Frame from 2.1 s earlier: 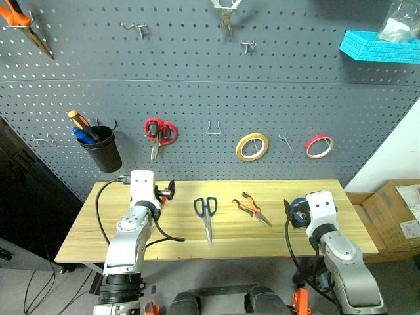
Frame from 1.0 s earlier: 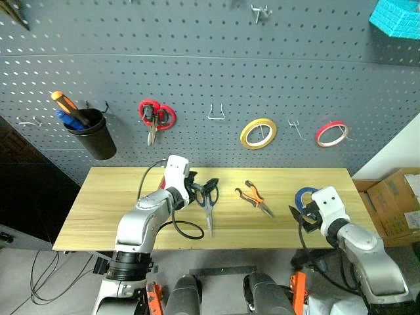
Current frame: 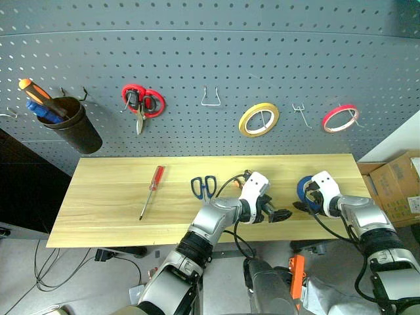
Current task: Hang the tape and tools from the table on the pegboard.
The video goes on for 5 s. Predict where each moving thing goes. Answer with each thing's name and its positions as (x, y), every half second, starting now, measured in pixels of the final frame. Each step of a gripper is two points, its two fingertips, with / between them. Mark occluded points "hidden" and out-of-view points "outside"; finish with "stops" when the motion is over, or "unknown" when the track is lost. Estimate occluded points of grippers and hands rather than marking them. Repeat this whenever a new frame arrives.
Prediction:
blue tape roll: (311, 191) (310, 190) (310, 180) (310, 169) (303, 147) (295, 143) (286, 143) (280, 142) (291, 139) (298, 133) (298, 129)
orange and black pliers: (255, 191) (255, 191) (253, 194) (252, 197) (251, 201) (250, 202) (250, 202) (249, 202) (254, 199) (257, 195) (257, 193)
blue-handled scissors: (205, 198) (205, 198) (205, 202) (204, 208) (204, 211) (204, 212) (204, 212) (203, 212) (207, 208) (209, 203) (208, 201)
red-handled screwdriver: (152, 191) (152, 191) (153, 195) (153, 199) (154, 203) (154, 205) hidden (154, 205) (157, 199) (157, 194) (155, 192)
left gripper: (271, 199)/(293, 213) (270, 196)/(292, 211) (257, 180)/(279, 194) (242, 163)/(264, 178) (242, 150)/(264, 163) (248, 142)/(271, 154) (251, 140)/(274, 153) (236, 158)/(259, 169) (213, 189)/(237, 196) (206, 202)/(231, 208) (206, 203)/(231, 208)
right gripper: (293, 204)/(314, 190) (300, 199)/(307, 194) (296, 192)/(301, 187) (289, 183)/(295, 177) (282, 163)/(289, 156) (277, 158)/(283, 151) (272, 164)/(285, 152) (261, 183)/(282, 169) (253, 201)/(270, 187) (252, 205)/(265, 192) (254, 201)/(263, 194)

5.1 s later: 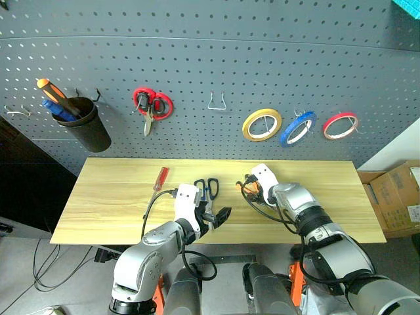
blue tape roll: (298, 129) (299, 130) (301, 132) (302, 138) (305, 144) (308, 150) (304, 145) (298, 137) (297, 133) (295, 131) (294, 131)
orange and black pliers: (257, 192) (245, 175) (232, 154) (231, 129) (236, 124) (240, 118) (237, 113) (229, 107) (224, 104) (221, 102) (221, 101)
blue-handled scissors: (207, 201) (208, 201) (209, 202) (212, 205) (216, 208) (219, 211) (216, 209) (211, 206) (209, 204) (207, 204) (205, 203)
red-handled screwdriver: (155, 192) hidden hidden hidden hidden (172, 198) (166, 197) (160, 196) (156, 196) stops
left gripper: (206, 203)/(231, 208) (198, 179)/(226, 185) (187, 149)/(218, 156) (179, 142)/(212, 149) (175, 138)/(207, 144) (171, 135)/(203, 138) (174, 160)/(204, 163) (182, 192)/(210, 195) (191, 208)/(214, 210) (198, 210)/(213, 211) (202, 211)/(210, 211)
right gripper: (255, 200)/(263, 194) (243, 183)/(251, 177) (226, 162)/(238, 156) (221, 139)/(233, 134) (223, 135)/(235, 131) (224, 132)/(236, 128) (224, 156)/(243, 138) (223, 183)/(234, 153) (227, 197)/(232, 163) (235, 203)/(237, 170) (239, 205)/(241, 172)

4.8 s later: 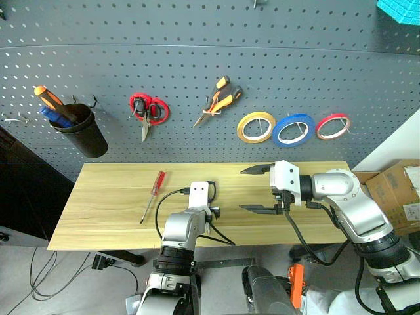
blue tape roll: (293, 131) (295, 131) (295, 129) (310, 136) (307, 141) (304, 144) (304, 145) (303, 145) (300, 144) (302, 140) (306, 128)
orange and black pliers: (220, 101) (222, 101) (220, 99) (239, 100) (238, 108) (236, 113) (235, 114) (234, 114) (233, 114) (234, 109) (230, 94)
blue-handled scissors: (205, 203) (204, 202) (199, 191) (180, 181) (164, 144) (165, 131) (163, 129) (165, 125) (169, 129) (169, 125) (156, 113)
red-handled screwdriver: (152, 196) (153, 196) (152, 195) (165, 190) (165, 193) (166, 196) (166, 197) (165, 198) (164, 199) (165, 195) hidden
left gripper: (201, 211)/(212, 212) (202, 211)/(207, 211) (196, 200)/(200, 201) (172, 189)/(177, 190) (156, 156)/(161, 158) (159, 143)/(164, 144) (157, 142)/(162, 144) (161, 136)/(166, 137) (144, 144)/(178, 148) (149, 183)/(180, 188) (153, 172)/(180, 176)
right gripper: (239, 206)/(240, 173) (240, 203)/(241, 171) (235, 199)/(238, 167) (214, 182)/(225, 150) (208, 172)/(221, 138) (209, 165)/(223, 132) (212, 157)/(227, 125) (211, 154)/(229, 123) (213, 154)/(230, 122) (213, 188)/(225, 157) (215, 190)/(225, 161)

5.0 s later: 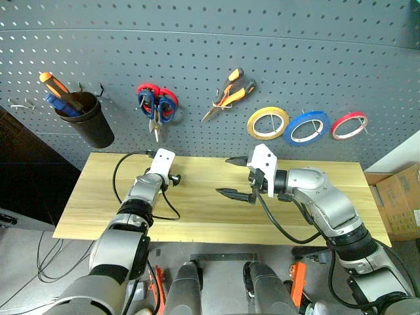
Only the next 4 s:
blue tape roll: (306, 128) (301, 124) (304, 124) (312, 136) (316, 146) (307, 147) (306, 149) (299, 152) (286, 152)
orange and black pliers: (230, 94) (224, 92) (225, 91) (241, 102) (243, 112) (236, 115) (236, 117) (233, 122) (223, 125)
blue-handled scissors: (156, 113) (150, 113) (149, 111) (171, 116) (180, 123) (175, 127) (177, 130) (174, 135) (165, 140)
red-handled screwdriver: hidden (161, 188) (152, 180) (108, 106) (94, 51) (107, 98) (115, 106) hidden (112, 125)
left gripper: (153, 172)/(180, 176) (160, 176)/(172, 178) (152, 170)/(160, 172) (106, 96)/(114, 96) (89, 38)/(97, 39) (103, 87)/(111, 87) (110, 79)/(134, 78) (133, 104)/(173, 105) (164, 169)/(200, 171)
right gripper: (215, 190)/(225, 161) (218, 188)/(229, 160) (210, 171)/(224, 142) (188, 118)/(209, 96) (180, 93)/(206, 75) (193, 99)/(218, 83) (200, 104)/(227, 84) (234, 134)/(264, 120) (269, 171)/(301, 170)

